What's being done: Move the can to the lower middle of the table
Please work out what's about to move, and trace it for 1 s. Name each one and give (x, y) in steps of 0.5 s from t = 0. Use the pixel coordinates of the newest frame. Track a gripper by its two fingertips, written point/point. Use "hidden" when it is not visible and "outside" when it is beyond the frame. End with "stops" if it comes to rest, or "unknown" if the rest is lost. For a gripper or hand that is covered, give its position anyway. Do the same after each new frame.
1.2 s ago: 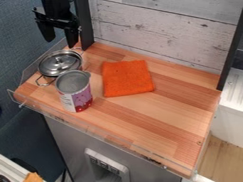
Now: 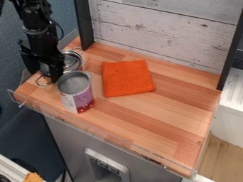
purple and white can: (76, 92) (108, 109) (133, 116)
black robot gripper: (33, 74)/(54, 82) (60, 100)/(81, 112) (86, 118)/(109, 132)

